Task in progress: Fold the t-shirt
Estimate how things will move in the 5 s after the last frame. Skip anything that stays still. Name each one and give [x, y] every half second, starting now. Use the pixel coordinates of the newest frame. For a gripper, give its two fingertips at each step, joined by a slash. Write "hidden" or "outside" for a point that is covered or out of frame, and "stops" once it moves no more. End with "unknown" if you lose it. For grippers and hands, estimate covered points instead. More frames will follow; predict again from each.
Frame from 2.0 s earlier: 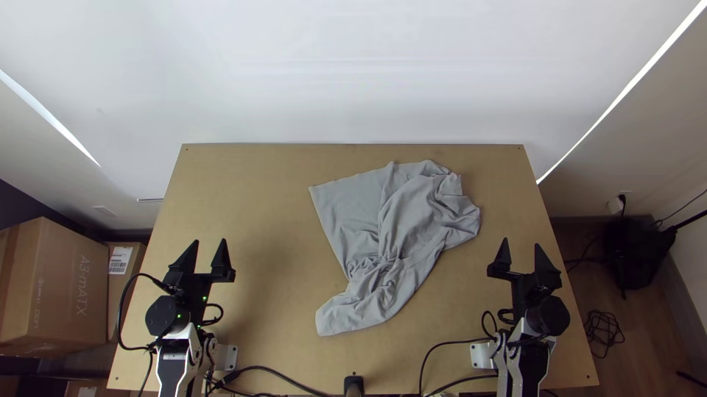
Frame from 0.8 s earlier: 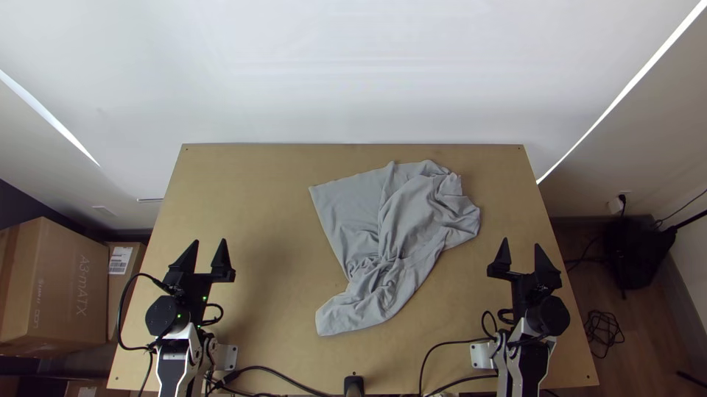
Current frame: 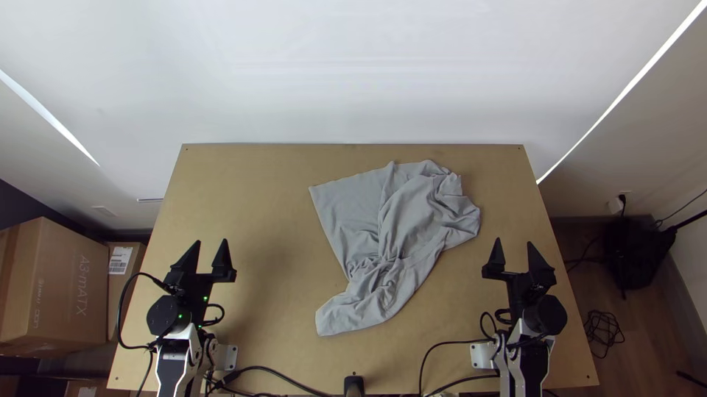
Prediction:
robot's left gripper: [204, 241]/[234, 241] [206, 243]/[236, 243] [203, 204]/[233, 199] [242, 186]/[268, 178] [277, 169]/[303, 164] [298, 182]/[323, 180] [307, 189]/[331, 189] [306, 192]/[331, 193] [295, 182]/[320, 181] [292, 183]/[318, 182] [291, 186]/[316, 185]
robot's right gripper: [496, 237]/[529, 241] [495, 236]/[530, 238] [494, 216]/[532, 213] [464, 187]/[501, 181] [432, 211]/[461, 210] [420, 232]/[448, 237] [416, 235]/[444, 239] [406, 261]/[436, 263] [392, 300]/[422, 291] [372, 310]/[399, 298] [369, 311]/[396, 299]

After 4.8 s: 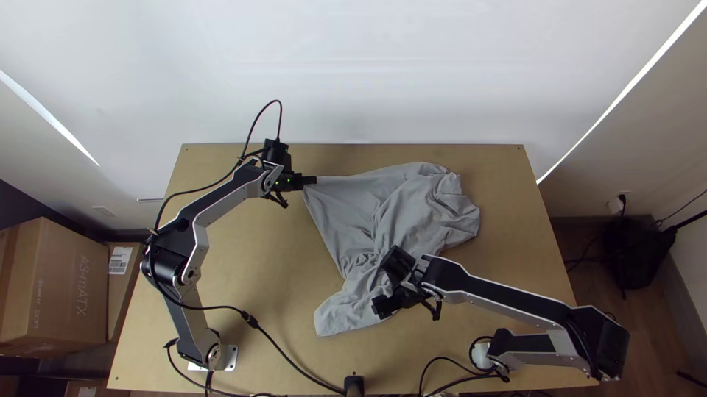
grey t-shirt: [388, 233] [388, 233] [382, 219] [376, 203] [362, 167] [345, 118] [360, 108] [360, 210] [348, 282] [347, 283] [348, 269]
robot's left gripper: [291, 186]/[317, 185] [290, 187]/[316, 185] [274, 178]/[300, 174] [248, 166]/[274, 158] [208, 119]/[238, 107] [144, 73]/[186, 64] [49, 42]/[103, 27] outside/[14, 104] [169, 211]/[206, 209] [213, 204]/[243, 201] [230, 181]/[256, 176]
robot's right gripper: [372, 312]/[398, 300] [366, 310]/[392, 298] [371, 293]/[398, 283] [413, 226]/[440, 228] [454, 150]/[484, 154] [482, 53]/[521, 51] [586, 15]/[640, 9] [685, 139]/outside [451, 208]/[480, 198] [415, 207]/[440, 204] [409, 181]/[432, 184]

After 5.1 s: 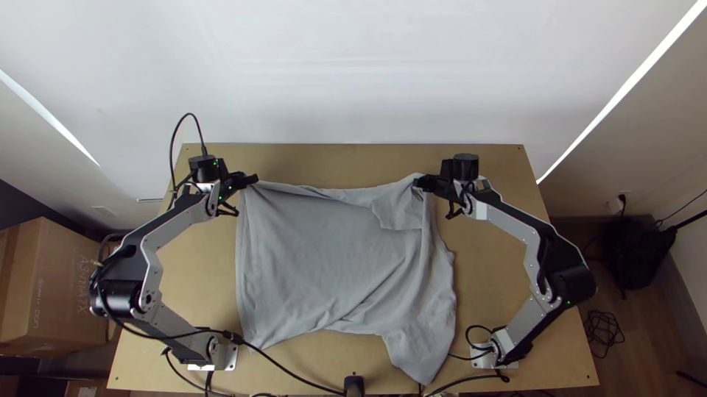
grey t-shirt: [348, 266] [349, 244] [349, 236] stops
robot's left gripper: [233, 179]/[258, 173] [240, 156]/[264, 149] [230, 142]/[256, 135] [206, 155]/[237, 149] [214, 190]/[246, 188] [217, 200]/[248, 198] [212, 199]/[243, 197] [208, 215]/[241, 216] [228, 273]/[252, 290] [241, 297]/[256, 326] [253, 299]/[267, 325]
robot's right gripper: [407, 175]/[430, 178] [406, 148]/[428, 154] [432, 137]/[455, 149] [449, 196]/[474, 209] [449, 257]/[474, 266] [446, 269]/[471, 277] [438, 271]/[463, 277] [434, 271]/[458, 276] [435, 270]/[459, 273] stops

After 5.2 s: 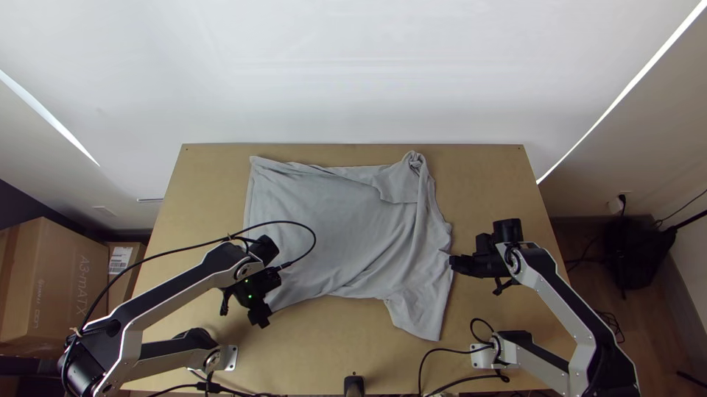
grey t-shirt: [349, 236] [350, 235] [350, 235] [350, 235] [350, 235] [350, 235] [350, 235] [350, 235] [353, 226] [346, 196] [341, 125]
robot's left gripper: [254, 303]/[267, 329] [261, 278]/[277, 300] [259, 257]/[277, 274] [253, 255]/[272, 266] [240, 273]/[260, 279] [245, 281]/[264, 287] [248, 281]/[267, 288] [249, 281]/[268, 288] [236, 239]/[259, 244] [202, 193]/[231, 194] [140, 88]/[178, 86]
robot's right gripper: [439, 263]/[464, 269] [440, 263]/[464, 268] [439, 263]/[463, 268] [434, 265]/[459, 270] [431, 268]/[456, 272] [431, 268]/[455, 272] [431, 266]/[456, 270] [432, 267]/[456, 271] [440, 260]/[465, 267] [455, 193]/[481, 202] [498, 65]/[528, 75]

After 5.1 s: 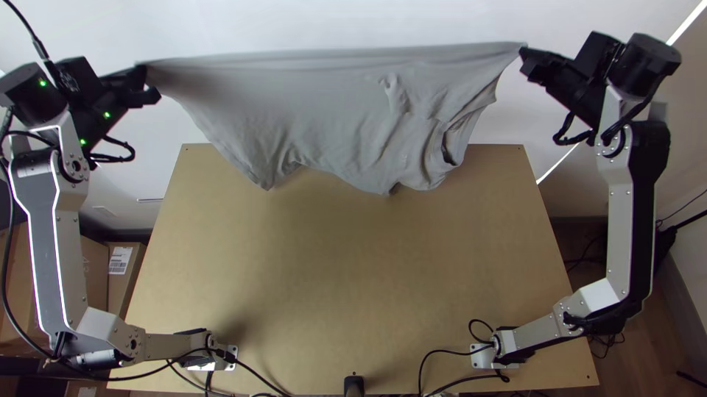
grey t-shirt: [340, 109] [334, 92] [360, 197] [355, 286] [347, 297] [348, 293] [353, 273] [355, 246] [356, 237] [357, 234] [357, 244]
robot's left gripper: [128, 69]/[168, 66] [59, 38]/[107, 30] outside [130, 182]/[170, 182] [201, 226]/[230, 225] [220, 214]/[246, 211] [232, 190]/[255, 186] [238, 165]/[261, 162] [237, 157]/[259, 153] [236, 163]/[258, 157] [235, 183]/[259, 178]
robot's right gripper: [506, 40]/[538, 50] [582, 12]/[619, 21] outside [513, 167]/[539, 169] [454, 220]/[479, 227] [443, 203]/[467, 213] [438, 180]/[461, 189] [440, 157]/[462, 166] [441, 148]/[463, 157] [442, 152]/[465, 162] [445, 168]/[469, 178]

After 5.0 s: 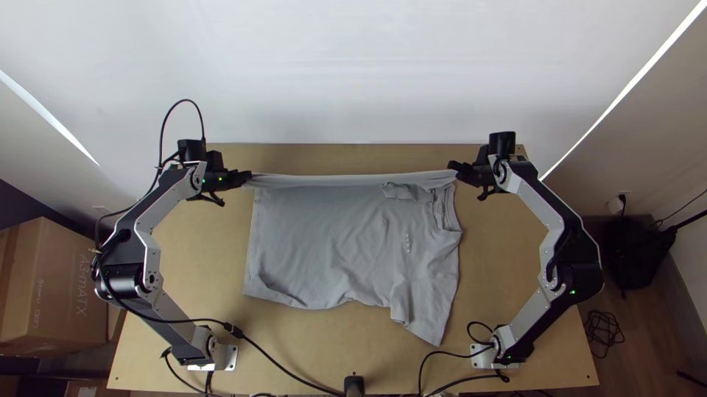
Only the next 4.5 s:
robot's left gripper: [235, 183]/[259, 178] [241, 200]/[264, 195] [240, 203]/[264, 198] [218, 190]/[244, 185] [225, 233]/[251, 239] [231, 252]/[255, 265] [230, 255]/[254, 269] [231, 279]/[249, 297] [238, 274]/[255, 291] [244, 275]/[260, 292]
robot's right gripper: [445, 168]/[469, 178] [442, 188]/[467, 197] [443, 201]/[468, 210] [465, 203]/[492, 215] [458, 247]/[484, 263] [450, 277]/[476, 289] [439, 278]/[464, 287] stops

